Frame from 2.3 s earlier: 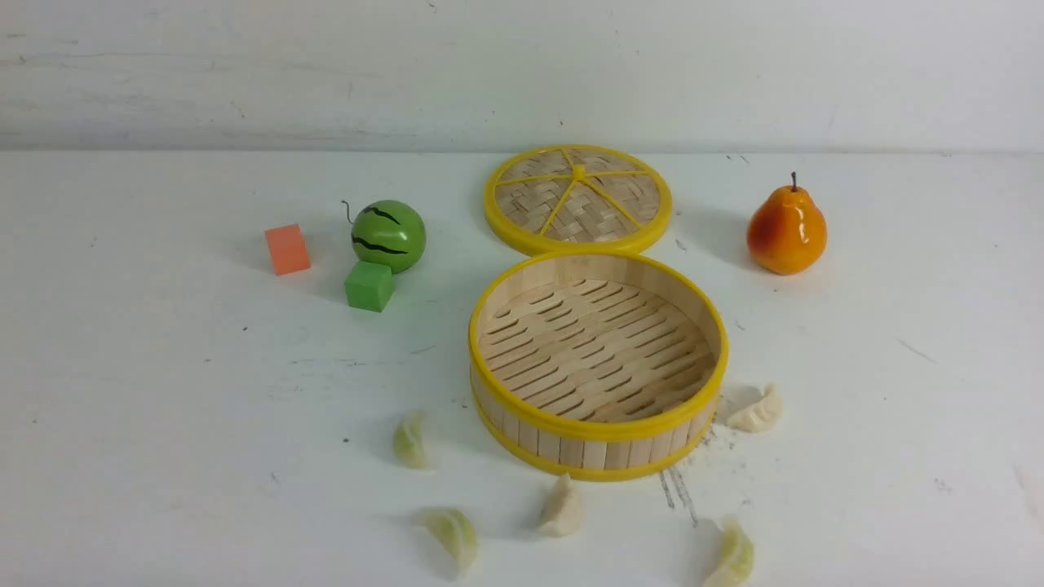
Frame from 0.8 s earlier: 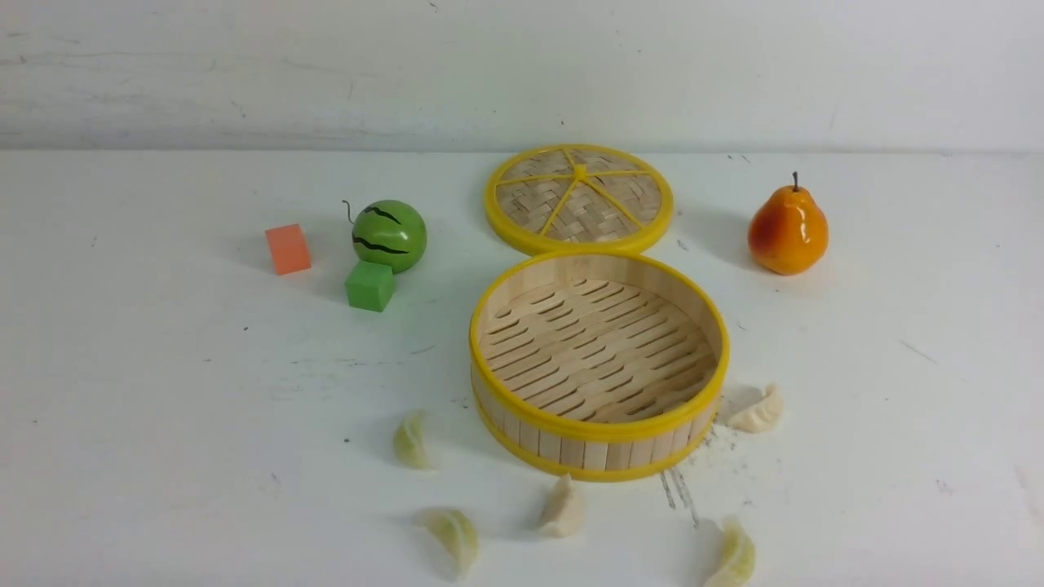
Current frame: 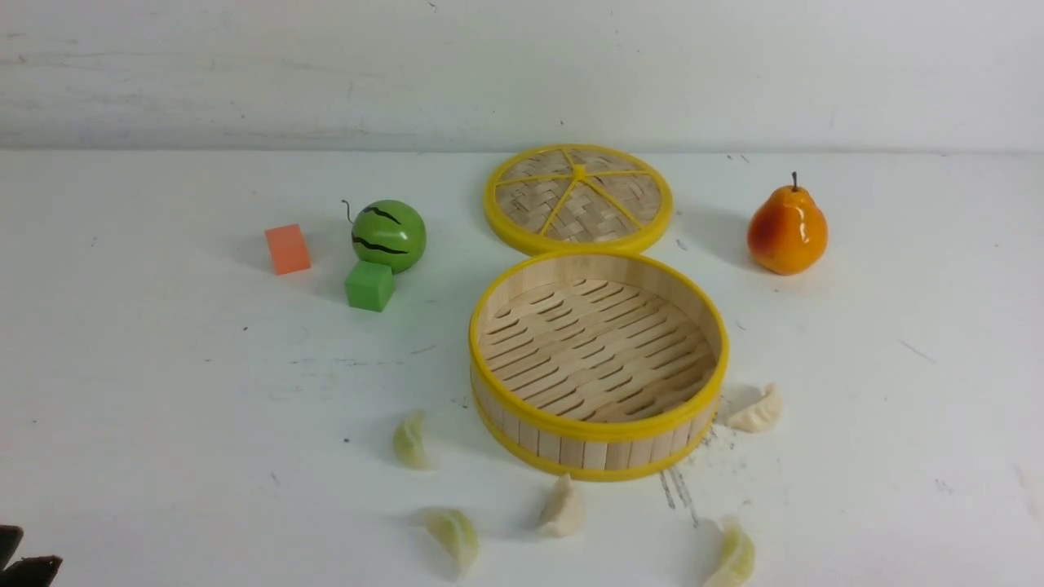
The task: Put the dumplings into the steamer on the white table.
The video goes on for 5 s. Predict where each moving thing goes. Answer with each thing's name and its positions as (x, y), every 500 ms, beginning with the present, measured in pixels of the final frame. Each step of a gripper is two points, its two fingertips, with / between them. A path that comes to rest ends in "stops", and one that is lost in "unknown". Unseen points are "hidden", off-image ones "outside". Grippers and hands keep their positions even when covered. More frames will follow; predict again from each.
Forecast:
pale green dumpling: (413, 440) (413, 440) (413, 440) (413, 440) (409, 444) (489, 395) (627, 307) (637, 318) (634, 329) stops
robot's left gripper: (40, 575)/(12, 543) outside/(3, 465) (136, 465)/(136, 465) (350, 412)/(421, 415) (382, 449)/(436, 448) (464, 288)/(492, 287) (628, 284)/(654, 285) (609, 308)/(669, 311) (513, 156)/(601, 172) (346, 472)/(439, 473) (410, 552)/(484, 543)
robot's right gripper: outside outside (919, 449)/(919, 449) (888, 477)/(889, 475) (889, 479)/(892, 477) (882, 476)/(885, 473) (931, 479)/(936, 474) (945, 474)/(950, 467) (946, 431)/(953, 424) (936, 438)/(946, 429) (930, 446)/(941, 436)

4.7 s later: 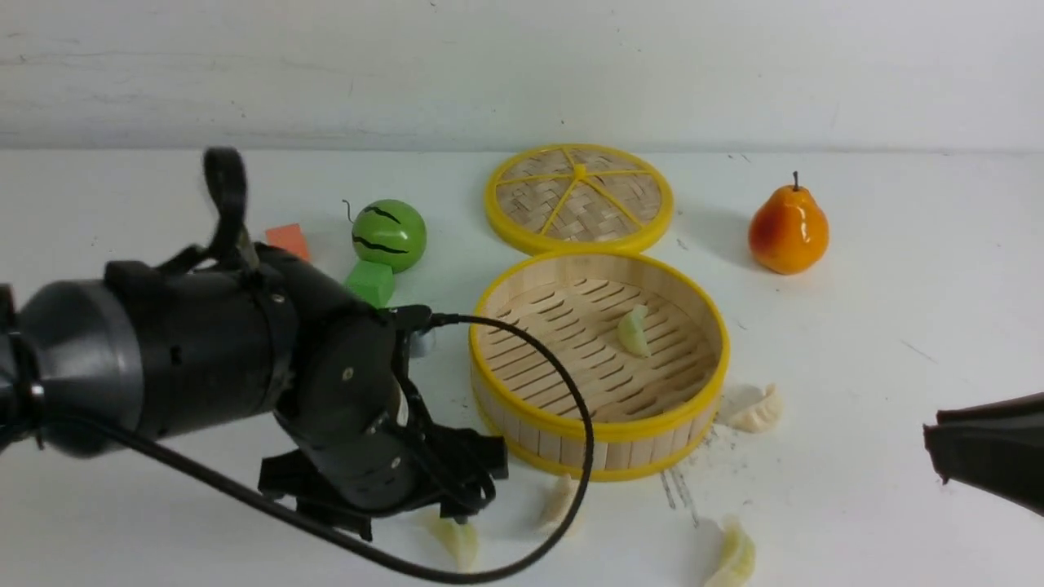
pale green dumpling: (452, 536) (444, 546) (528, 316) (590, 326) (590, 331) (590, 331) hidden hidden (590, 331) stops
white dumpling: (559, 509) (559, 509) (559, 509) (559, 509) (559, 509) (559, 509) (557, 513) (552, 463) (549, 319) stops
robot's left gripper: (371, 518)/(459, 511) (426, 552)/(470, 547) (524, 314)/(552, 315) (594, 329)/(617, 331) (558, 276)/(619, 286) (501, 336)/(573, 359) (549, 479)/(611, 508) (543, 531)/(573, 546) (556, 325)/(591, 331) (544, 326)/(573, 331) (510, 266)/(556, 277)

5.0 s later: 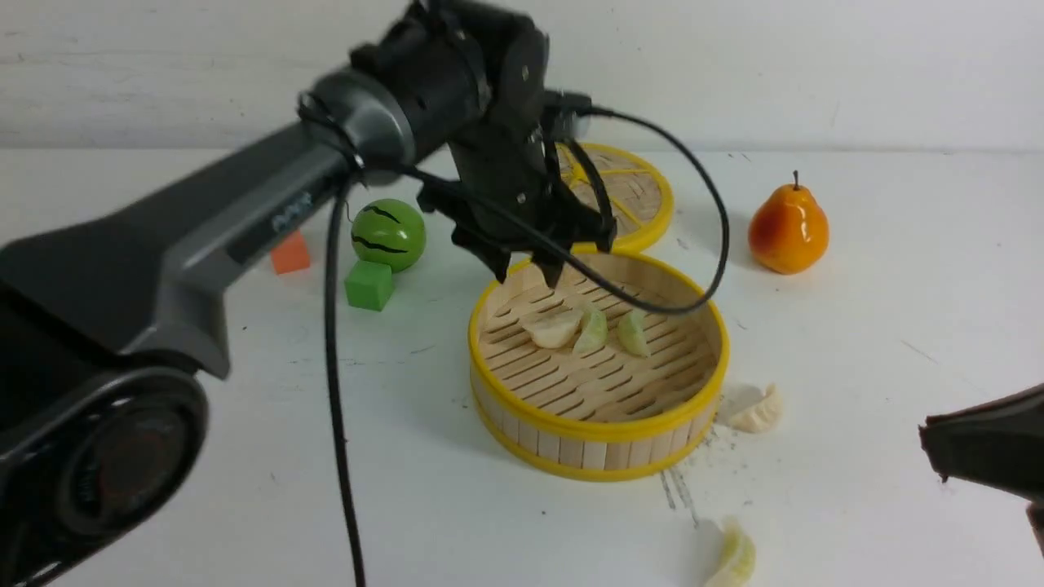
pale green dumpling: (732, 556) (732, 556) (732, 559) (713, 462) (655, 375) (587, 380) (573, 385) stops
robot's left gripper: (510, 266)/(556, 277) (416, 140)/(416, 140) (249, 451)/(249, 451) (203, 483)/(203, 483) (210, 490)/(210, 490) (207, 496)/(207, 496) (205, 495)/(207, 495) (208, 487)/(212, 489) (201, 477)/(206, 479) (203, 465)/(209, 468) (183, 492)/(190, 495)
robot's right gripper: (932, 444)/(933, 443) (823, 514)/(826, 512) (704, 550)/(778, 535) (732, 579)/(757, 571) (632, 348)/(656, 342) (567, 398)/(589, 387) (599, 370)/(659, 338) (789, 376)/(852, 378) (748, 418)/(806, 423) (758, 427)/(790, 425) (729, 419)/(772, 406)

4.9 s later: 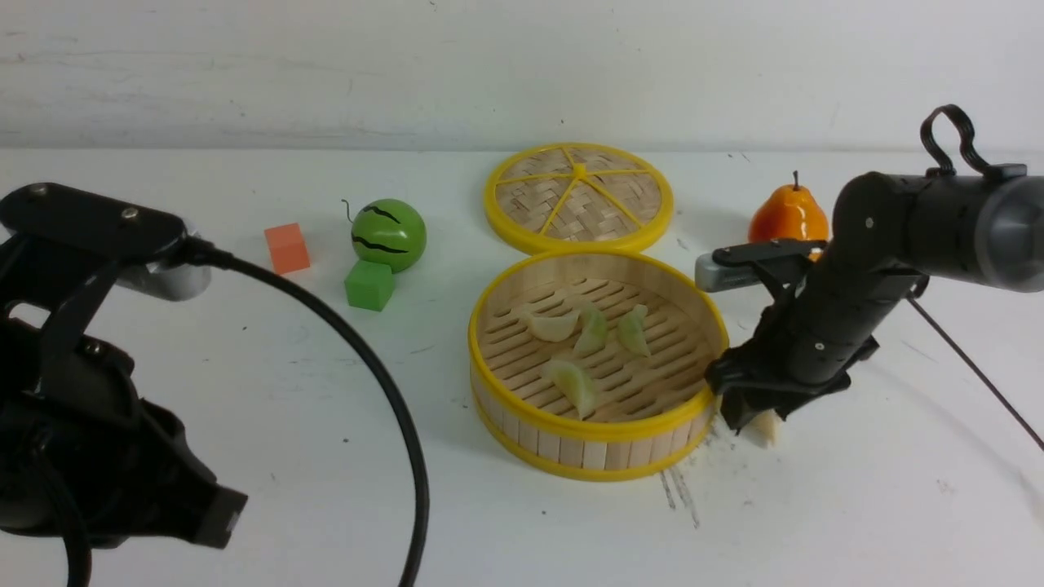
white dumpling: (759, 419) (757, 419) (705, 402) (653, 385) (621, 375) stops
robot's left gripper: (186, 488)/(193, 491) (181, 493)/(190, 497) (198, 474)/(209, 478) outside outside outside stops
robot's right gripper: (727, 422)/(770, 410) (748, 424)/(769, 417) (675, 295)/(698, 286) (613, 384)/(645, 369) (661, 221)/(690, 209) (904, 182)/(904, 182) outside outside outside outside outside

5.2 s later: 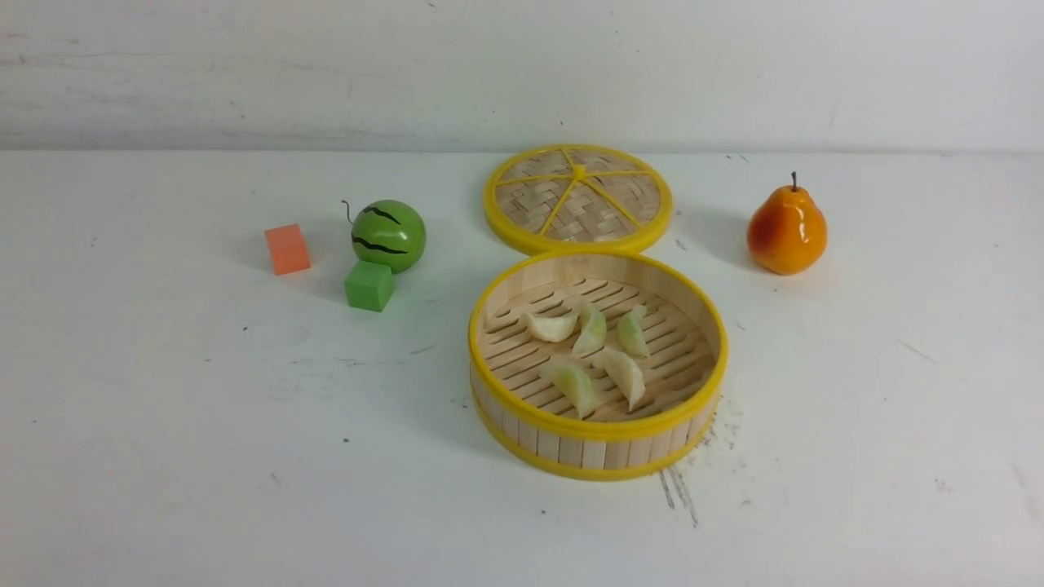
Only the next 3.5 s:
robot's left gripper: outside outside/(5, 553) outside outside stops

